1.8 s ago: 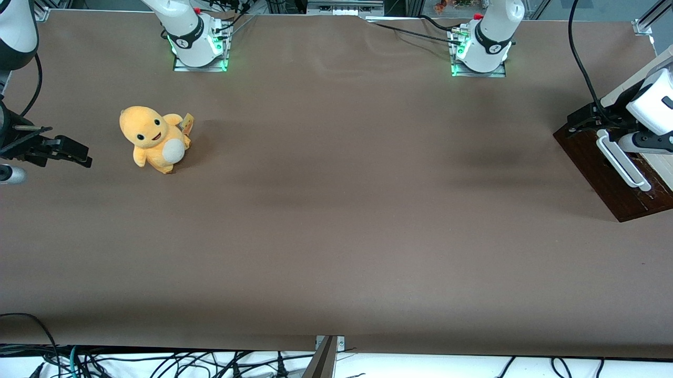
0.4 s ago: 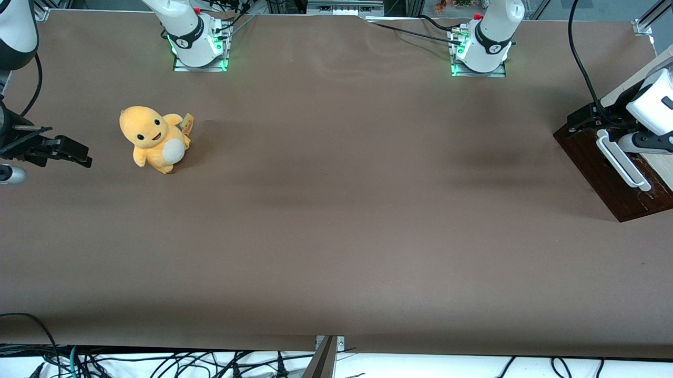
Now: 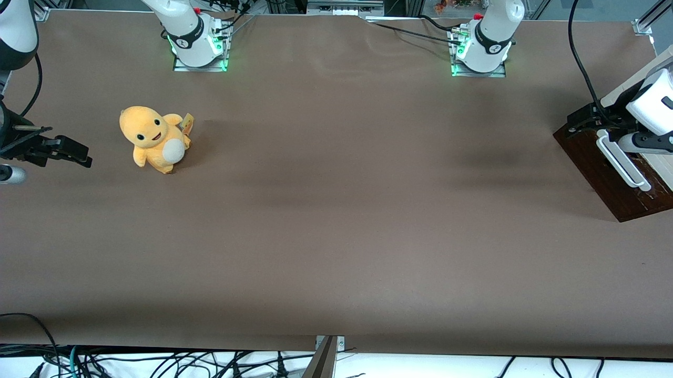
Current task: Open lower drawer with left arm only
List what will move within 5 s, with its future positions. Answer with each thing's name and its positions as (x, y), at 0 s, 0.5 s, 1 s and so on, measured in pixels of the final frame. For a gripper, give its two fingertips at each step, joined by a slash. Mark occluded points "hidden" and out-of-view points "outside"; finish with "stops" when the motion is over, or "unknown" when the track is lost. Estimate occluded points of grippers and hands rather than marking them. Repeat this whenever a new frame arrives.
gripper: (566, 134)/(607, 137) (566, 134)/(607, 137) (565, 135)/(606, 138) (557, 155)/(597, 152) (551, 171)/(590, 164) (570, 173)/(609, 167) (583, 176)/(619, 175) (594, 178)/(625, 177) (602, 176)/(630, 174) (612, 173)/(640, 171) (621, 173)/(636, 171)

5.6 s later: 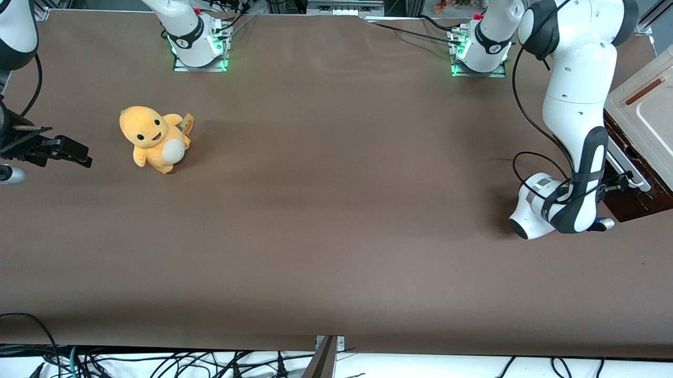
dark wooden lower drawer with white handle: (648, 154) (642, 157) (637, 159) (631, 161) (626, 163) (621, 165) stops
gripper: (624, 173)/(631, 172) (621, 174)/(629, 174) (612, 180)/(619, 180) (604, 183)/(611, 182) (599, 184)/(606, 183) (595, 186)/(602, 185) (594, 186)/(601, 185) (572, 188)/(589, 186) (550, 194)/(579, 189) (523, 202)/(555, 192) (522, 205)/(556, 195)

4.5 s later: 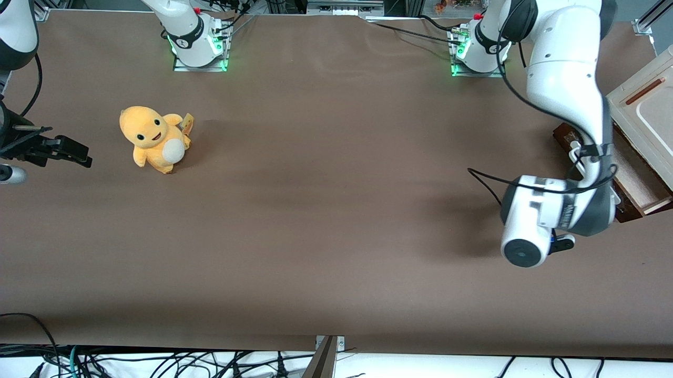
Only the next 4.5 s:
gripper: (521, 203)/(553, 193) (523, 205)/(557, 195) (543, 208)/(579, 202) (564, 205)/(601, 201) (561, 176)/(600, 175) (564, 136)/(605, 142) (557, 117)/(599, 124) stops

